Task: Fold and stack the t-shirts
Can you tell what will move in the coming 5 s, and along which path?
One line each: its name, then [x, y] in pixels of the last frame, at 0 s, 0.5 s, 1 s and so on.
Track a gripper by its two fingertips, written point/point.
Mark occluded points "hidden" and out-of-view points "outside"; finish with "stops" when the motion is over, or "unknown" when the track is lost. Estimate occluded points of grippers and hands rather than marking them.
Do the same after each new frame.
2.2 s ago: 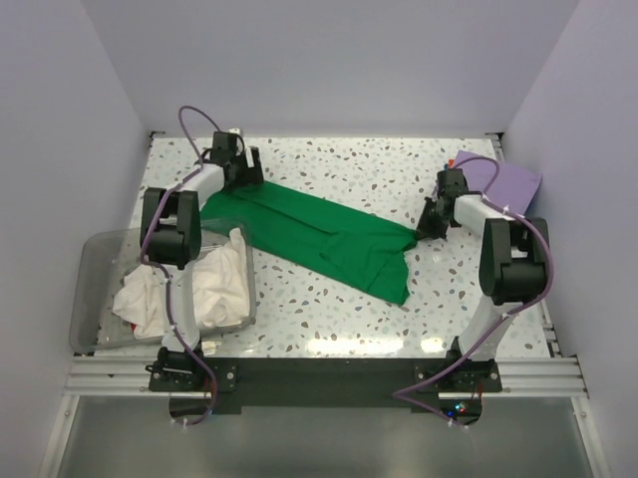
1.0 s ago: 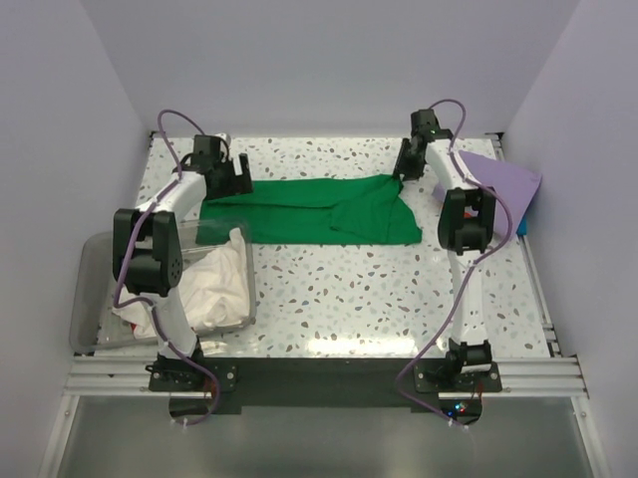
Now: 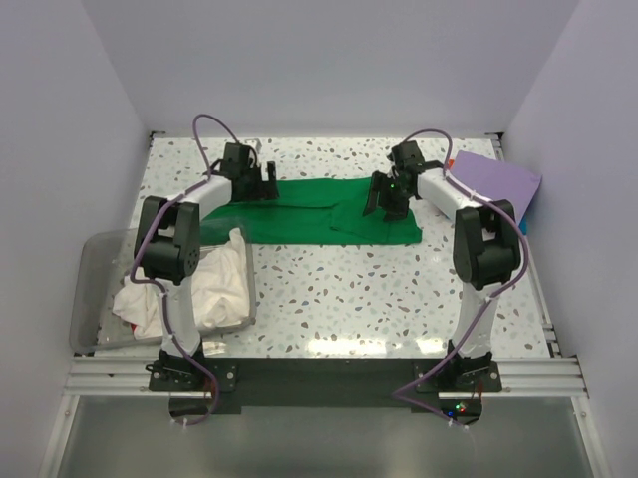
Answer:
green t-shirt: [314, 211] [316, 210] [334, 208] [341, 220] [340, 233] [339, 244] [346, 238] [354, 231] [357, 231] stops
robot's left gripper: [251, 198]/[278, 195] [256, 203]/[283, 201] [282, 216]/[309, 213] [297, 248]/[324, 245] [304, 263]/[331, 261] [286, 271]/[316, 273] [283, 281]/[312, 284] [298, 287]/[325, 292] [313, 302]/[339, 311] [331, 269]/[357, 280] [320, 283]/[347, 295]
robot's right gripper: [365, 214]/[383, 219] [368, 217]/[387, 222] [385, 201]/[404, 207] [393, 190]/[411, 195] [388, 189]/[407, 193] [372, 205]/[392, 208] [378, 210]/[399, 213] [377, 191]/[403, 191] [382, 182]/[411, 182] [379, 156]/[409, 159] [377, 183]/[405, 187]

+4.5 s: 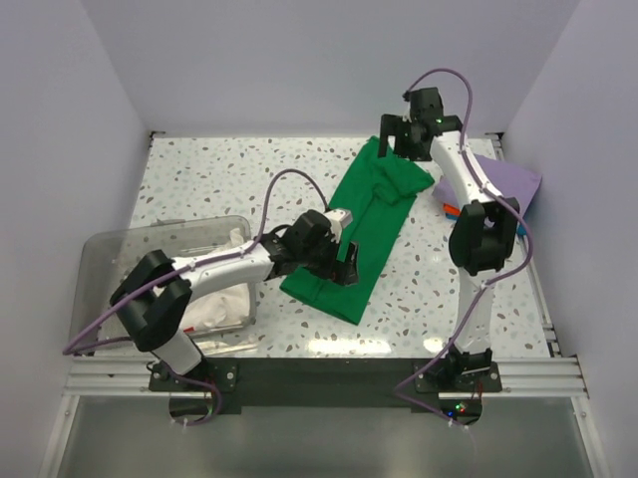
green t-shirt: [359, 232] [359, 232] [360, 234] [359, 238] [357, 245] stops
robot's left gripper: [331, 269]/[357, 280] [320, 283]/[347, 295] [321, 287]/[347, 300] [330, 299]/[354, 314] [337, 310]/[359, 328] [323, 273]/[352, 289] [295, 291]/[322, 303] [292, 303]/[315, 313] [290, 307]/[313, 316] [291, 314]/[309, 321] [301, 321]/[302, 322]
robot's right gripper: [379, 156]/[409, 159] [377, 183]/[405, 188] [385, 176]/[412, 183] [381, 163]/[408, 170] [371, 153]/[395, 162] [379, 134]/[406, 144] [375, 266]/[400, 269] [384, 324]/[400, 327] [374, 338]/[387, 339] [378, 339]/[381, 339] [380, 339]/[380, 339]

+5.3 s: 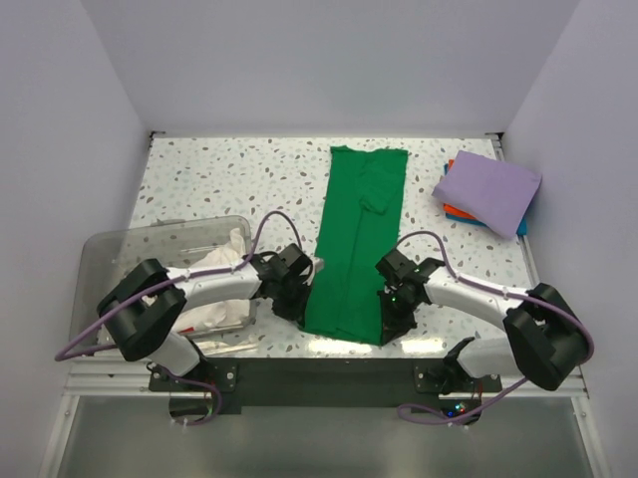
green t-shirt: [357, 247] [359, 252] [359, 233] [359, 224] [359, 216] stops
robot's left gripper: [303, 325]/[303, 325] [310, 318]/[310, 318] [313, 281]/[313, 281] [316, 251]/[316, 251] [322, 218]/[322, 218] [323, 212]/[323, 212] [314, 200]/[338, 205] [301, 228]/[323, 231] [301, 249]/[322, 252] [303, 252]/[325, 255] [305, 258]/[324, 259]
robot's right gripper: [382, 342]/[382, 342] [390, 340]/[391, 340] [390, 304]/[390, 304] [389, 261]/[390, 261] [394, 238]/[395, 238] [397, 233]/[397, 233] [388, 205]/[410, 210] [391, 234]/[406, 239] [393, 264]/[401, 267] [392, 272]/[398, 275] [389, 273]/[389, 273]

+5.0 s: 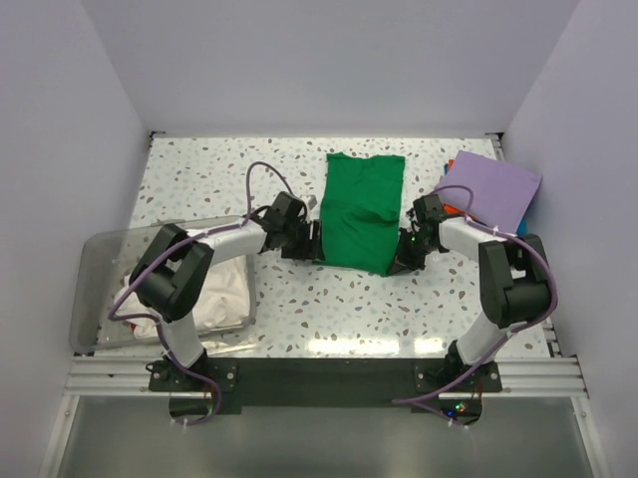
green t-shirt: [360, 212] [360, 212] [360, 214] [359, 222] [358, 242] [357, 238] [359, 235] [362, 228] [360, 221] stops
robot's left gripper: [306, 258]/[324, 259] [320, 261]/[320, 261] [314, 260]/[314, 260] [313, 263]/[313, 263] [306, 274]/[306, 274] [307, 248]/[307, 248] [314, 226]/[314, 226] [318, 211]/[318, 211] [315, 200]/[315, 200] [299, 195]/[321, 192] [291, 206]/[317, 203]
robot's right gripper: [389, 273]/[389, 273] [388, 273]/[388, 273] [398, 273]/[398, 273] [401, 278]/[401, 278] [411, 285]/[411, 285] [411, 257]/[411, 257] [411, 224]/[411, 224] [408, 198]/[408, 198] [401, 187]/[401, 187] [387, 184]/[414, 189] [386, 200]/[413, 209]

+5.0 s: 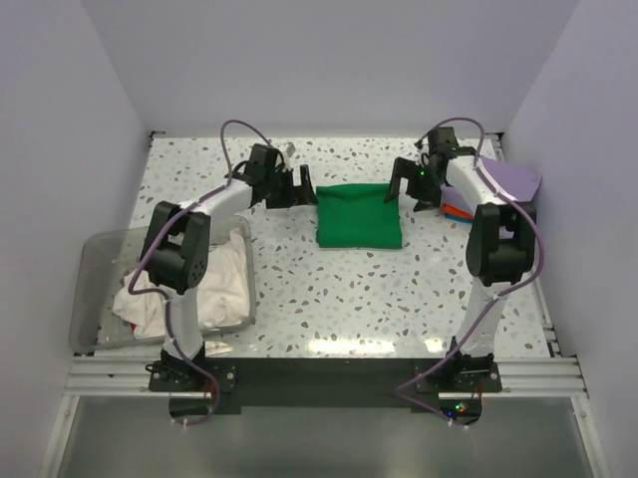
green t-shirt: [359, 216] [359, 216] [359, 216] [359, 216] [359, 216] [361, 216] [378, 207] [424, 182] [438, 168] [463, 150] [470, 165]
robot's left gripper: [291, 205]/[317, 202] [302, 212]/[322, 209] [312, 213]/[324, 211] [321, 215]/[322, 215] [323, 214]/[324, 214] [328, 216]/[332, 216] [311, 217]/[326, 215] [301, 228]/[316, 225] [301, 228]/[316, 226] [301, 229]/[316, 227] [297, 234]/[313, 232]
robot's right gripper: [386, 201]/[413, 210] [387, 216]/[411, 225] [383, 215]/[405, 224] [379, 211]/[398, 220] [374, 213]/[387, 219] [374, 221]/[375, 221] [395, 202]/[396, 202] [437, 172]/[438, 172] [444, 156]/[445, 157] [475, 143]/[476, 144] [488, 159]/[488, 159]

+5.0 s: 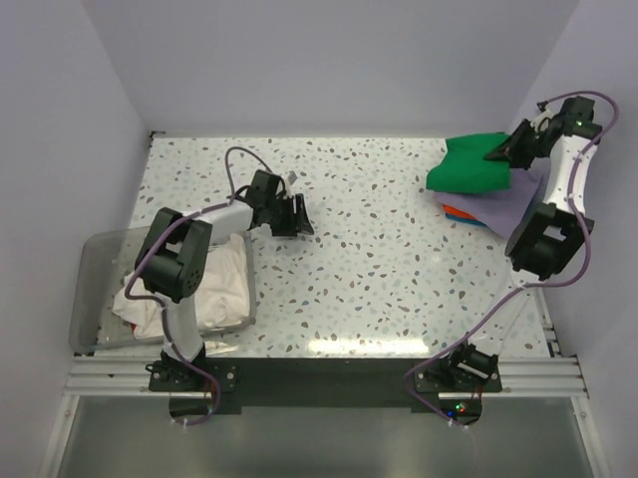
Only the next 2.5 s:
green t-shirt: [471, 165] [481, 174] [486, 185] stops
robot's left gripper: [297, 234]/[313, 232] [295, 230]/[311, 227] [289, 214]/[306, 212] [272, 191]/[291, 189] [253, 206]/[274, 204] [241, 215]/[263, 212]
robot's right gripper: [488, 159]/[488, 159] [505, 173]/[505, 173] [505, 172]/[534, 190] [498, 149]/[528, 166] [389, 224]/[417, 228] [382, 242]/[412, 243]

